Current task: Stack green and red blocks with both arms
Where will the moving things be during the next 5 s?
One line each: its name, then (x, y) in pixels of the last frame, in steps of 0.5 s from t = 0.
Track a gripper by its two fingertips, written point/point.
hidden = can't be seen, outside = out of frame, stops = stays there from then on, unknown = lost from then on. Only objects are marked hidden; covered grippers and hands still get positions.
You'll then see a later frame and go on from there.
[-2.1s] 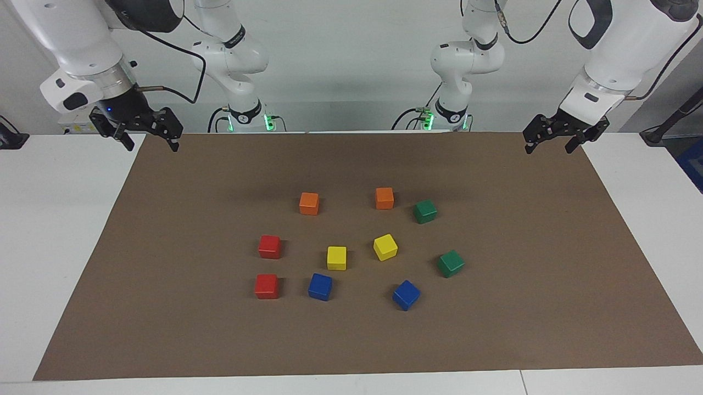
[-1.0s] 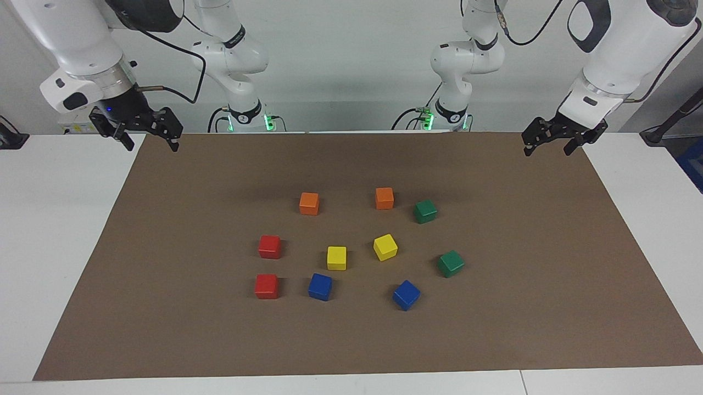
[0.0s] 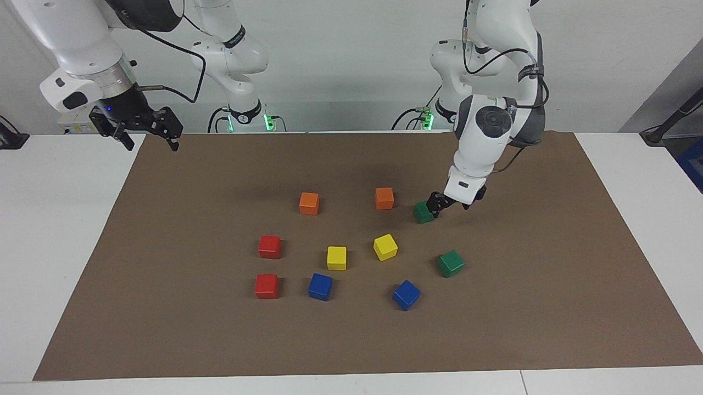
green block: (425, 211) (425, 211) (425, 211) (426, 212) (477, 220) (525, 237) (526, 246) stops
red block: (269, 247) (269, 247) (269, 247) (269, 247) (269, 247) (269, 247) (269, 247) (269, 248) (264, 246) (227, 237) (221, 242)
robot's left gripper: (437, 216)/(465, 208) (425, 220)/(452, 212) (411, 220)/(436, 211) (417, 218)/(432, 213) (473, 224)/(490, 221) (513, 247)/(529, 246) (518, 250)/(534, 249) (516, 249)/(545, 246) (465, 262)/(491, 252) (450, 272)/(475, 259) (440, 273)/(465, 261)
robot's right gripper: (132, 147)/(174, 148) (151, 145)/(191, 143) (214, 184)/(249, 184) (249, 225)/(279, 230) (251, 232)/(280, 239) (256, 239)/(285, 245) (255, 241)/(283, 247) (260, 245)/(279, 250) (260, 244)/(276, 249) (217, 235)/(235, 237) (215, 240)/(233, 241)

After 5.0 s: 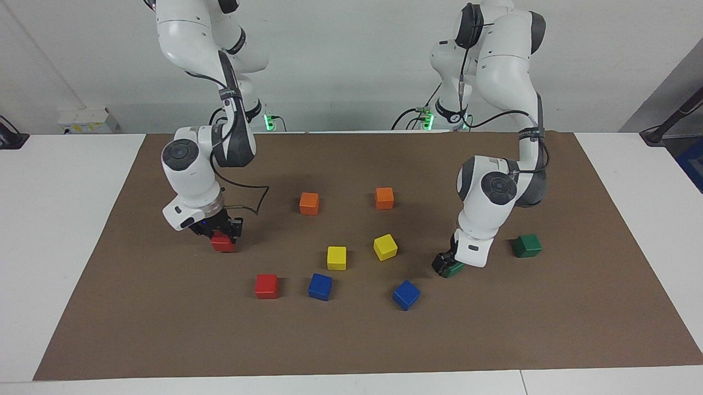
green block: (450, 264) (465, 259) (525, 240) (535, 237) stops
red block: (266, 286) (266, 286) (266, 286) (266, 286) (266, 286) (266, 286) (266, 286) (266, 286) (267, 287) (259, 281) (223, 246)
robot's left gripper: (441, 273)/(466, 261) (451, 269)/(466, 261) (512, 245)/(529, 241) (526, 238)/(543, 239) (529, 240)/(546, 240) (530, 241)/(547, 241) (529, 242)/(546, 242) (524, 240)/(553, 240) (536, 220)/(567, 219) (543, 172)/(576, 172) (538, 162)/(571, 162)
robot's right gripper: (214, 240)/(232, 241) (208, 245)/(226, 245) (204, 245)/(222, 245) (199, 241)/(230, 241) (223, 237)/(256, 241) (242, 262)/(275, 267) (248, 279)/(281, 281) (249, 284)/(282, 285) (257, 288)/(276, 289) (252, 283)/(271, 283) (208, 244)/(229, 241)

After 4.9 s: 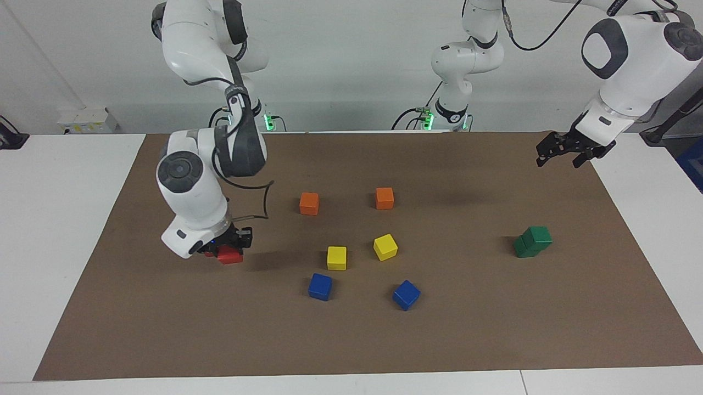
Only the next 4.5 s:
red block: (230, 251) (202, 232) (204, 236) stops
robot's left gripper: (541, 163)/(575, 164) (534, 160)/(567, 160) (530, 154)/(564, 154) (523, 150)/(557, 150) (524, 151)/(559, 151) (530, 158)/(565, 158) stops
robot's right gripper: (218, 254)/(239, 251) (193, 234)/(213, 231) (195, 239)/(214, 236) (196, 242)/(215, 239) (195, 242)/(218, 239) (177, 224)/(213, 223) (158, 181)/(197, 180) (148, 142)/(188, 143) (142, 142)/(182, 143) (138, 145)/(179, 147)

